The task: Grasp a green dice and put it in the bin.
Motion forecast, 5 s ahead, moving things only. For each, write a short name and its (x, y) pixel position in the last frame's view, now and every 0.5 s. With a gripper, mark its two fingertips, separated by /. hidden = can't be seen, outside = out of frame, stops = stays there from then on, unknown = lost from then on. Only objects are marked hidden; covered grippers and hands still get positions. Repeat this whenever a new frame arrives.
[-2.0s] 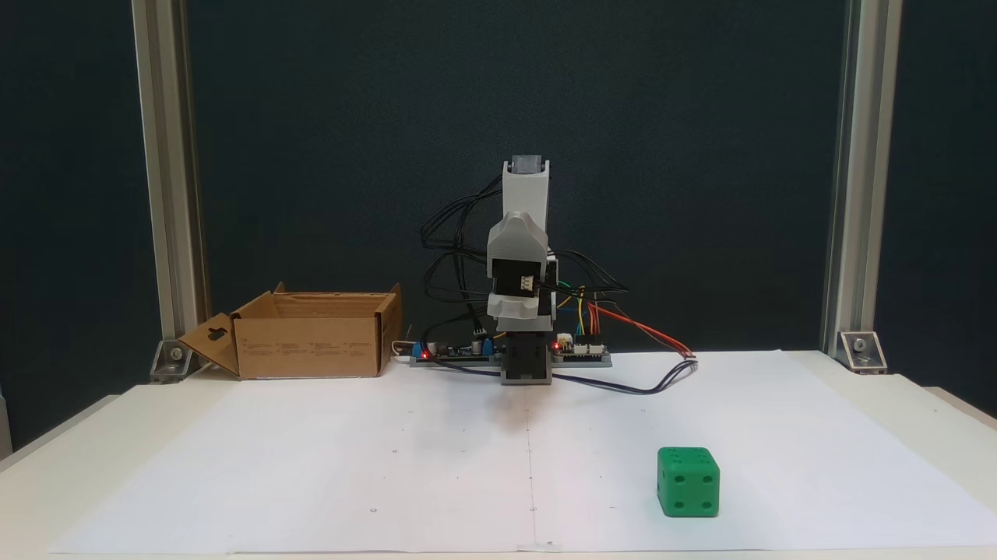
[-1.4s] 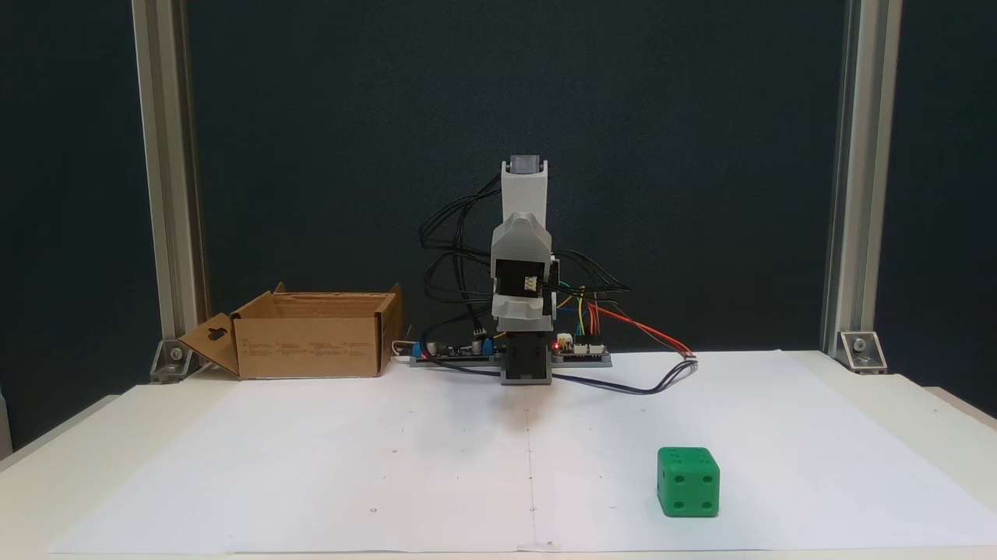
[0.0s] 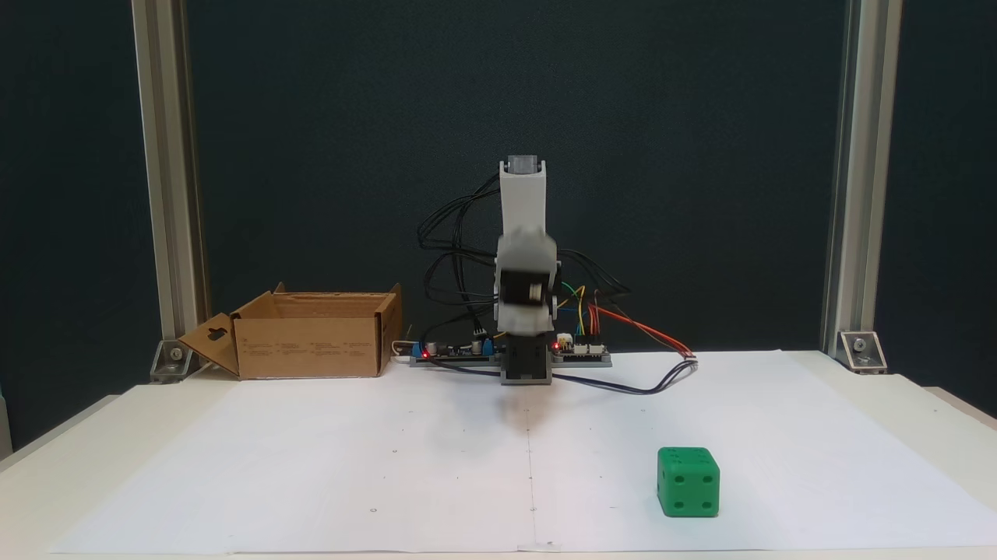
gripper: (536, 236)/(533, 300) (535, 206)/(531, 273) (526, 228)/(533, 271) (554, 314)/(561, 305) (633, 271)/(628, 278) (683, 301)/(675, 308) (692, 341)/(684, 340) (718, 374)/(702, 364) (716, 428)/(700, 405) (702, 442)/(690, 416) (698, 449)/(687, 421)

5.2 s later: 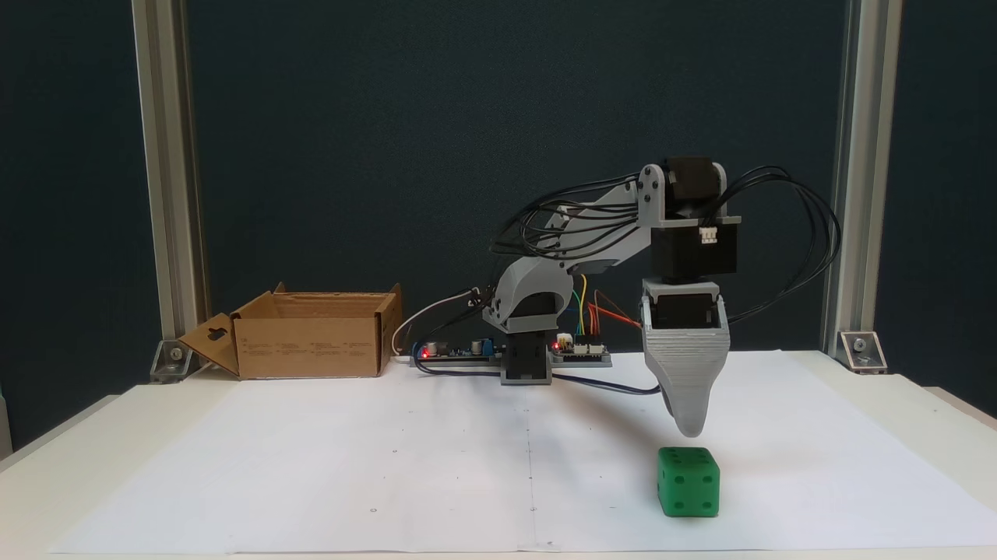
green dice: (689, 482) (689, 482) (689, 482) (688, 482) (687, 481) (687, 481) (685, 479) (684, 476) (665, 445) (622, 372) (496, 306)
gripper: (700, 451)/(688, 423) (697, 482)/(686, 446) (695, 500)/(684, 458) (689, 513)/(678, 465) (704, 537)/(691, 491) (704, 538)/(691, 493) (702, 536)/(690, 495) (699, 531)/(690, 499) (691, 524)/(686, 502) (682, 405)/(678, 394) (466, 336)/(488, 335)

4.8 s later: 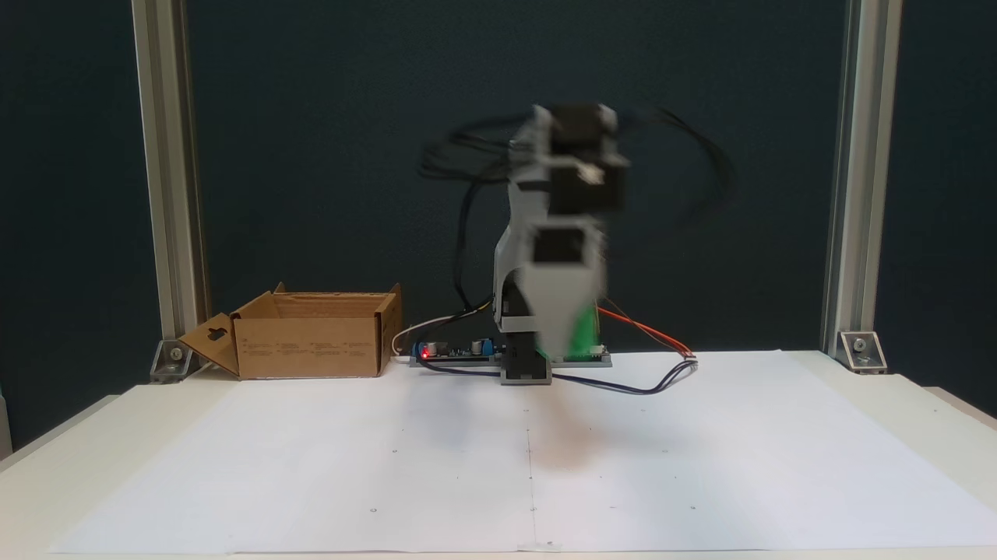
green dice: (567, 327) (410, 282) (348, 268) (334, 293) (326, 308) hidden hidden hidden hidden hidden hidden
gripper: (571, 371)/(581, 363) (368, 304)/(394, 308) (319, 260)/(343, 268) (299, 286)/(322, 293) (293, 306)/(328, 314) (267, 233)/(298, 254) (248, 191)/(301, 240) (491, 254)/(503, 294) (505, 276)/(512, 329) (514, 297)/(519, 355) (514, 286)/(518, 347)

